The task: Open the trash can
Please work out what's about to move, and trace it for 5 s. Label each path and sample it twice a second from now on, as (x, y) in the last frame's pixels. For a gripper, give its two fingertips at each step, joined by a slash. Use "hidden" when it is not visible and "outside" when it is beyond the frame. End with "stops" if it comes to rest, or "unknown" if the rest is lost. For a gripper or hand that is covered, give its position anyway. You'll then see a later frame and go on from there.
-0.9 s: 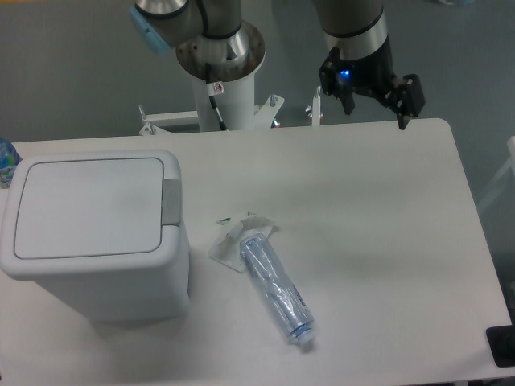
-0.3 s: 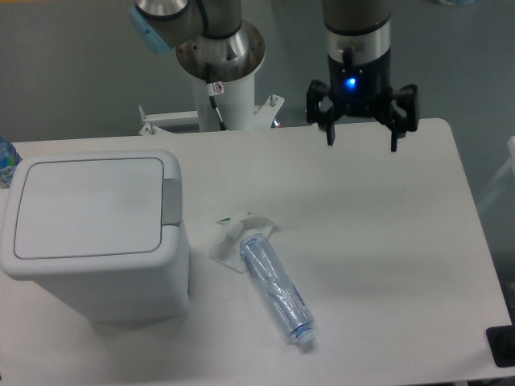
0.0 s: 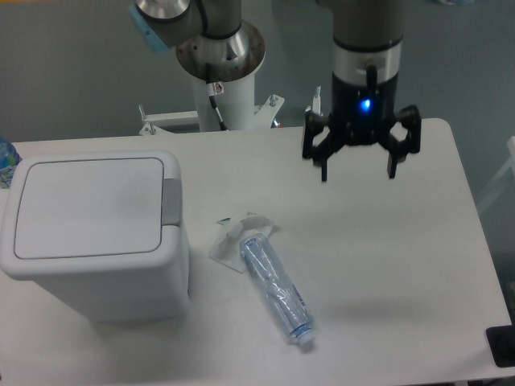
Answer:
white trash can lid: (89, 208) (89, 208) (89, 208) (89, 208) (89, 208) (89, 208) (89, 208) (89, 208) (89, 208) (89, 207) (74, 203)
gripper: (392, 171)/(330, 174) (332, 214)/(271, 219) (262, 204)/(201, 204) (253, 204)/(195, 205) (241, 206)/(184, 205) (236, 207)/(179, 207) (236, 208)/(179, 207) stops

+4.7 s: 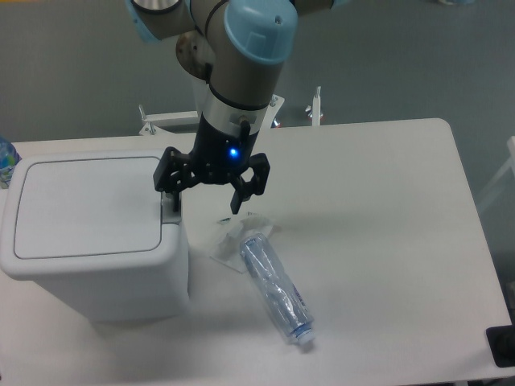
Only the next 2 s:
white trash can lid: (89, 207) (62, 200) (35, 192) (14, 187) (14, 187)
gripper: (232, 210)/(176, 209) (231, 210)/(175, 209) (231, 210)/(175, 209) (245, 207)/(182, 204) (336, 183)/(272, 181)

